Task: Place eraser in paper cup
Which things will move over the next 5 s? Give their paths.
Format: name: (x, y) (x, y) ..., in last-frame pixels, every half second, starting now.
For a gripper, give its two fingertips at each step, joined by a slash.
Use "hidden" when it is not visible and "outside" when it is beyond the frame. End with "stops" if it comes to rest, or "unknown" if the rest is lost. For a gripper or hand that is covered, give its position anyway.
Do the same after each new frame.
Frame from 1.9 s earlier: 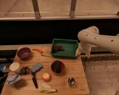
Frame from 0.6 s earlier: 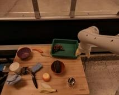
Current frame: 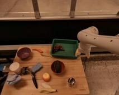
black eraser: (57, 67) (57, 67) (57, 67) (57, 67) (57, 67) (57, 67) (57, 67) (57, 67) (57, 67) (57, 65) (57, 63)
robot's right gripper: (75, 57)/(86, 57) (71, 56)/(81, 56) (61, 56)/(72, 54) (61, 56)/(72, 54) (57, 59)/(67, 57) (52, 62)/(61, 59) (52, 63)/(61, 60) (51, 65)/(60, 63) (51, 65)/(59, 63) (54, 64)/(57, 64) (55, 63)/(56, 63)

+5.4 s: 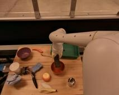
black eraser: (57, 61) (54, 50) (47, 45) (47, 45) (38, 45) (29, 46) (20, 52) (17, 55) (14, 59) (10, 62) (10, 63)
robot's right gripper: (56, 58)/(57, 57) (52, 47)/(53, 46) (46, 43)/(47, 43) (46, 43)/(47, 43) (38, 42)/(39, 42) (26, 46)/(27, 45) (17, 51)/(17, 50) (15, 51)/(16, 51) (11, 57)/(11, 57) (5, 61)/(6, 60) (6, 62)/(9, 59)

